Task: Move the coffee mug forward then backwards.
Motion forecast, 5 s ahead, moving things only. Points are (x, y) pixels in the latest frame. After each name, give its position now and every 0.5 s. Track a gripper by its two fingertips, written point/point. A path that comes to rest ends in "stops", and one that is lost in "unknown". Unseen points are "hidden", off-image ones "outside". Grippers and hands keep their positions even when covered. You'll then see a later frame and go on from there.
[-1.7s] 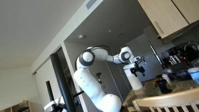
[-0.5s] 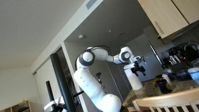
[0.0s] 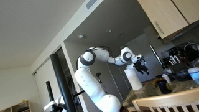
dark blue mug with yellow handle: (164, 86) (164, 86) (164, 86) (164, 86) (164, 86) (164, 87) (164, 87) (164, 87) (164, 87) (164, 86) (160, 78)
gripper: (149, 74)/(143, 74) (153, 75)/(149, 75) (155, 77)/(150, 77) (157, 81)/(153, 80) (159, 79)/(155, 79) (163, 86)/(158, 84) (164, 87)/(159, 85) (164, 87)/(159, 85) (163, 86)/(160, 85) (162, 85)/(161, 84) (158, 78)/(157, 79)

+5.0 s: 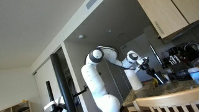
dark blue mug with yellow handle: (160, 78) (153, 78) (150, 80) (146, 86) (147, 88) (149, 88) (149, 88) (149, 88) (149, 88) (150, 88) (152, 88)
gripper: (158, 78)/(157, 79) (150, 77)/(149, 78) (147, 78)/(147, 78) (141, 87)/(141, 87) (143, 87)/(142, 87) (146, 86)/(144, 86) (149, 85)/(143, 85) (149, 81)/(142, 80) (147, 84)/(141, 83) (148, 88)/(142, 87) (148, 88)/(145, 88)

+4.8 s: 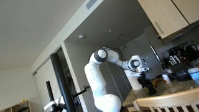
dark blue mug with yellow handle: (150, 88) (153, 87) (157, 86) (161, 84) (165, 83) (160, 87) (162, 88) stops
gripper: (148, 88)/(144, 88) (149, 87)/(148, 87) (155, 86)/(154, 86) (159, 83)/(159, 82) (162, 83)/(162, 82) (156, 87)/(155, 87) (159, 87)/(159, 87) (160, 87)/(159, 87) (162, 89)/(158, 88) (163, 88)/(157, 86) (162, 86)/(156, 85)

